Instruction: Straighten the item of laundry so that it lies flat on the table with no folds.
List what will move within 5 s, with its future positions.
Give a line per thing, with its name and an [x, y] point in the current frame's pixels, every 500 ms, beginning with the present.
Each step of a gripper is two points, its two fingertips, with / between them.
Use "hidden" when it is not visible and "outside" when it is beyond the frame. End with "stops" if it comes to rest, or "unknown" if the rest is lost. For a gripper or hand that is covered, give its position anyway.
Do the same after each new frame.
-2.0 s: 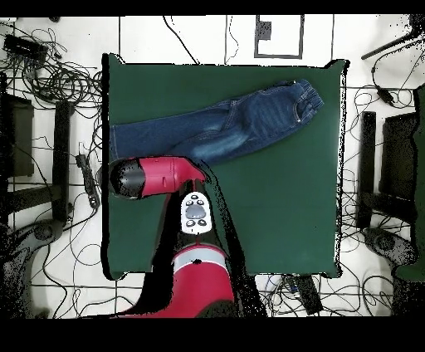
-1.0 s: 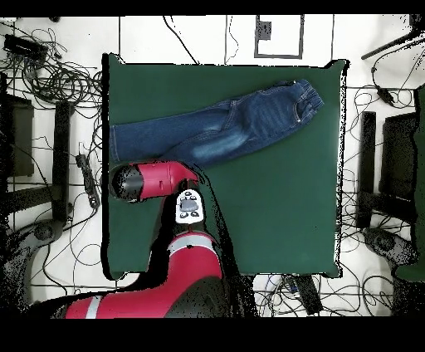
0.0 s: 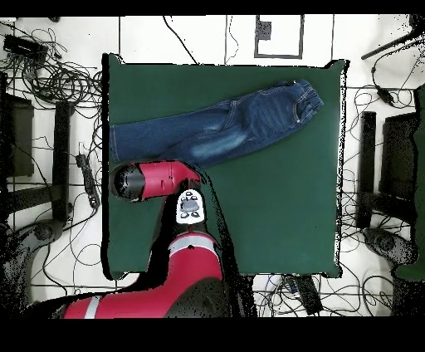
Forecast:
blue jeans: [214, 132] [214, 132] [214, 132] [213, 133] [212, 134] [213, 135] [213, 137] [214, 138] stops
gripper: [148, 176]/[148, 176] [148, 177]/[148, 177] [146, 177]/[146, 177] [146, 181]/[146, 181] [146, 183]/[146, 183] [147, 184]/[147, 184] [153, 193]/[153, 193] [159, 200]/[159, 200] [160, 202]/[160, 202] [163, 205]/[163, 205] [167, 209]/[167, 209]

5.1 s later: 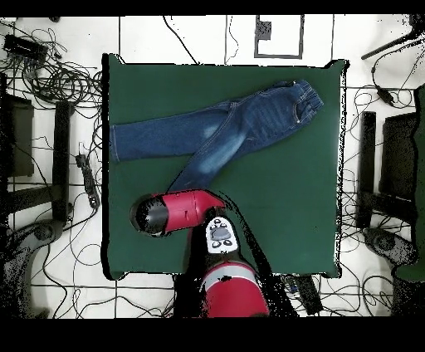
blue jeans: [216, 140] [216, 140] [216, 140] [216, 141] [216, 143] [215, 147] [214, 151] [213, 155] [212, 159] stops
gripper: [167, 210]/[167, 210] [166, 210]/[166, 210] [165, 210]/[165, 210] [165, 210]/[165, 210] [165, 215]/[165, 215] [164, 225]/[164, 225] [164, 231]/[164, 231] [163, 237]/[163, 237] [162, 245]/[162, 245] [153, 252]/[166, 252] [154, 260]/[166, 260]

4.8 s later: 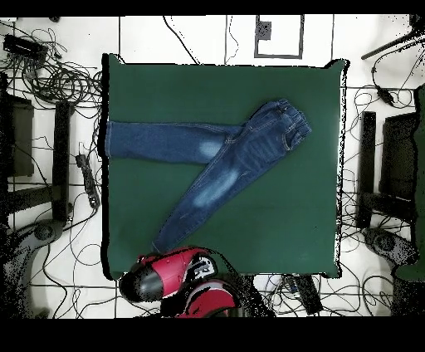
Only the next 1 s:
gripper: [153, 258]/[166, 257] [154, 260]/[167, 260] [160, 247]/[173, 247]

